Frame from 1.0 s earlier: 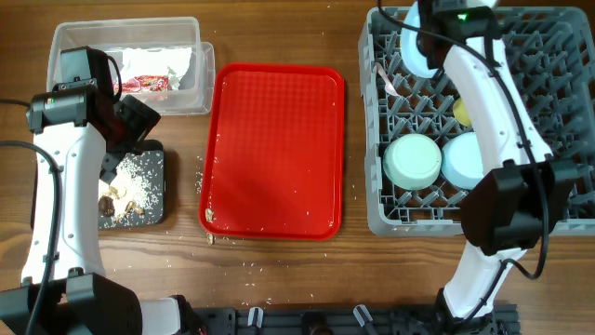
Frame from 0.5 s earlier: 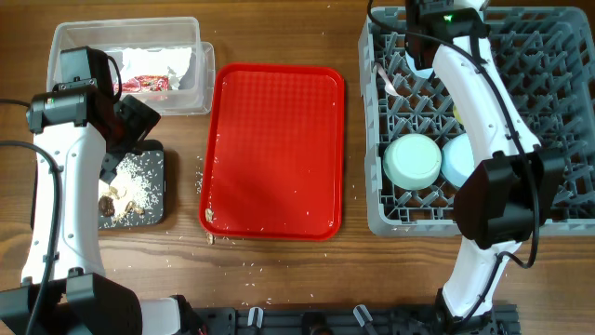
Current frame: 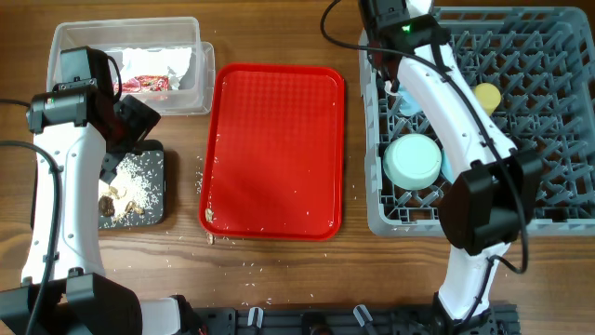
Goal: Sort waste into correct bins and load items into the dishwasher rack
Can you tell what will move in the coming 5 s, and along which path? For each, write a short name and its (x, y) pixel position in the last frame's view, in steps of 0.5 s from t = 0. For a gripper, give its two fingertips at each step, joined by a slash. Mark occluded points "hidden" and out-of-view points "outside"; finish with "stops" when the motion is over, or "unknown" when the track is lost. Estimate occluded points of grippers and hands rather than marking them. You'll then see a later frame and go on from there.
robot's left gripper: (115, 166)/(147, 126) (115, 165)/(147, 126) (115, 165)/(147, 126) (115, 165)/(147, 126) (115, 165)/(147, 126) (115, 165)/(147, 126) (115, 165)/(147, 126) (116, 171)/(148, 131) (143, 157)/(185, 133) (142, 191)/(182, 174) (148, 176)/(186, 167)
robot's right gripper: (397, 46)/(444, 48) (408, 84)/(468, 96) (418, 188)/(472, 190) (398, 170)/(451, 152) (401, 177)/(450, 165) (428, 171)/(479, 168) stops

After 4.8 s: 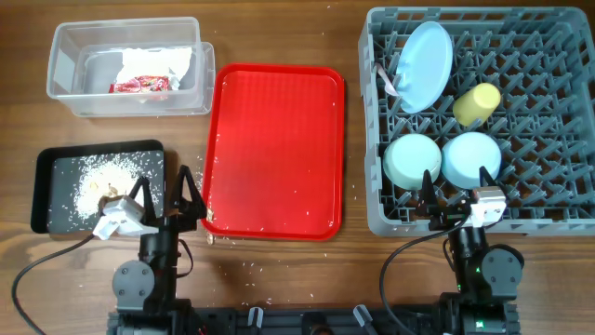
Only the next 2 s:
robot's left gripper: (144, 177)/(183, 167) (155, 183)/(192, 172) stops

